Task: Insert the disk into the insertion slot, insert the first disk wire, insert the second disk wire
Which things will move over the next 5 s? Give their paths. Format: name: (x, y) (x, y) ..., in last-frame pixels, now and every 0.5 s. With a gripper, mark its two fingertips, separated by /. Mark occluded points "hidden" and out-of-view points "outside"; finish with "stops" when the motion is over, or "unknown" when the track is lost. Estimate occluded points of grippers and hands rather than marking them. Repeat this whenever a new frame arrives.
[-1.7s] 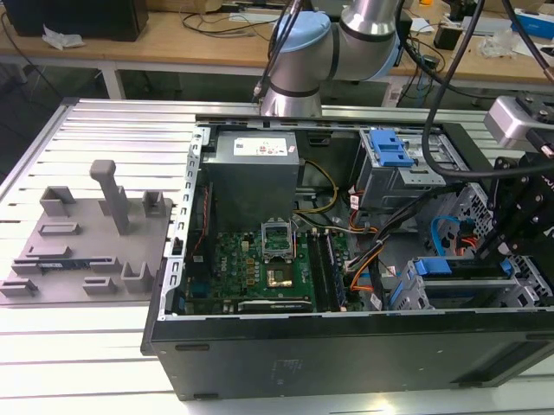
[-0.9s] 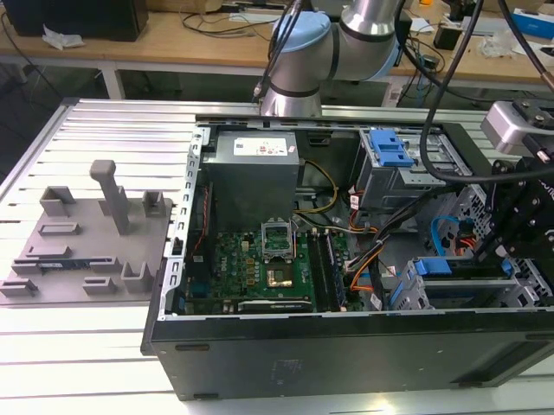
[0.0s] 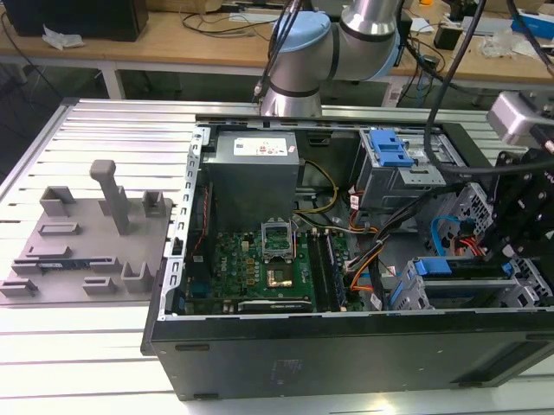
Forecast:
gripper: (488, 248)/(496, 263) (503, 224)/(512, 239) (503, 225)/(512, 240) (504, 226)/(513, 241) (504, 227)/(514, 241) (505, 228)/(514, 242) (505, 227)/(514, 242) (495, 212)/(504, 225) (489, 212)/(498, 224) (477, 215)/(486, 227) (467, 216)/(476, 227)

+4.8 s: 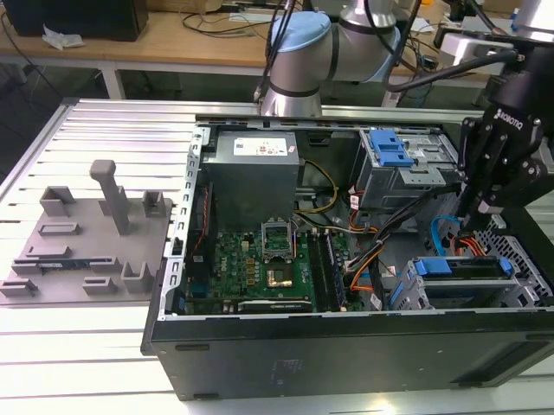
gripper: (467, 215)/(476, 226) (468, 218)/(478, 229) (466, 219)/(475, 229) (466, 219)/(475, 229) (470, 223)/(473, 226) (470, 223)/(473, 226) (472, 227)/(475, 230) (472, 227)/(474, 231) (472, 232)/(475, 236) stops

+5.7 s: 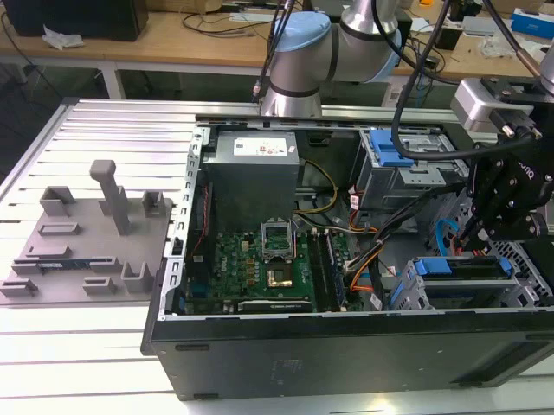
gripper: (472, 240)/(474, 244) (472, 245)/(474, 249) (471, 244)/(473, 248) (471, 246)/(474, 251) (472, 248)/(474, 252) (472, 248)/(475, 253) (474, 249)/(476, 254) (474, 251)/(476, 255) (473, 253)/(475, 257) (470, 256)/(473, 260) (468, 253)/(474, 263)

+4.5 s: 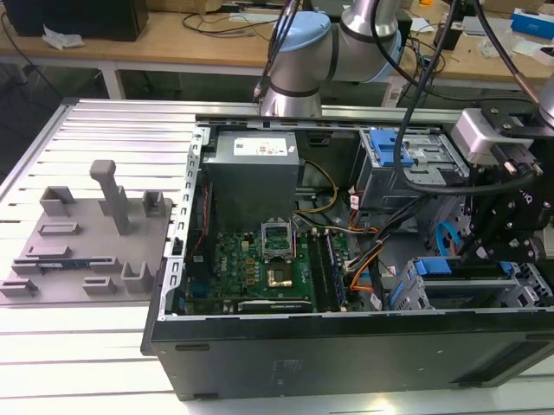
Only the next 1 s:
gripper: (470, 256)/(473, 260) (468, 253)/(474, 263) (474, 241)/(481, 256)

